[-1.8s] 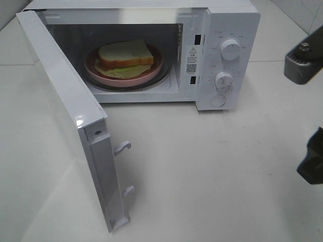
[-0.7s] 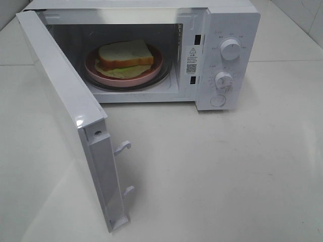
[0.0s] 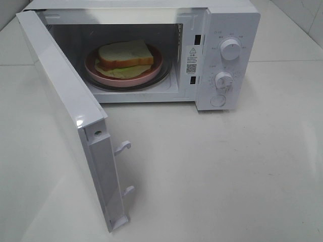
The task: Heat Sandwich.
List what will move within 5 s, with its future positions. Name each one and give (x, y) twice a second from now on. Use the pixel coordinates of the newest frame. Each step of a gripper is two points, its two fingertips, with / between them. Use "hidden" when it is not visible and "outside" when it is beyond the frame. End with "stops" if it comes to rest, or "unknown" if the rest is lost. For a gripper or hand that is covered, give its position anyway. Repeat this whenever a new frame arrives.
white microwave door: (72, 116) (72, 116) (72, 116) (72, 116) (72, 116) (72, 116) (72, 116) (72, 116) (72, 116) (72, 116) (88, 103)

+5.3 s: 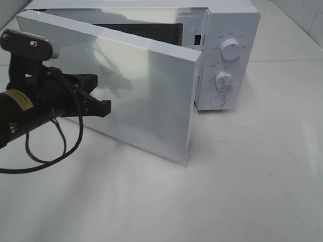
white microwave door: (113, 84) (118, 64) stops
left gripper: (92, 78)/(96, 81) (137, 60)/(141, 63) (152, 54)/(156, 56) (166, 47)/(170, 49) (175, 43)/(179, 45) (177, 44)/(181, 46) (164, 54)/(168, 56) (152, 64)/(156, 66) (145, 92)/(151, 95) (83, 83)/(90, 86) outside

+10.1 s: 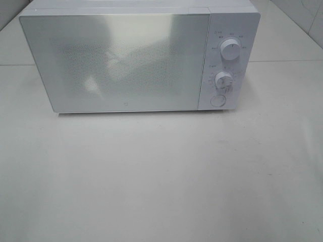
right gripper: outside (315, 56)/(322, 53) (291, 59)/(309, 56) (266, 73)/(292, 71) (240, 94)/(272, 95) (232, 90)/(263, 91) (223, 87)/(255, 87) (216, 83)/(247, 83) (212, 79)/(241, 80) (209, 79)/(236, 80) (215, 79)/(231, 80)

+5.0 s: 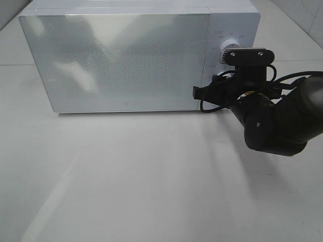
right gripper: (215, 79)/(231, 80) (215, 78)/(231, 81) (217, 76)/(230, 83) (220, 73)/(228, 87) (223, 72)/(225, 88) (226, 72)/(222, 88) (226, 72)/(222, 88) (225, 70)/(221, 90) (225, 64)/(217, 98) (230, 77)/(225, 113) (226, 97)/(242, 130)

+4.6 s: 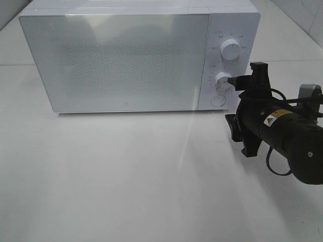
right gripper: (230, 81)/(228, 118) (226, 101)/(246, 133) (227, 131)/(245, 133) (234, 158)/(249, 136) outside outside outside outside outside outside outside

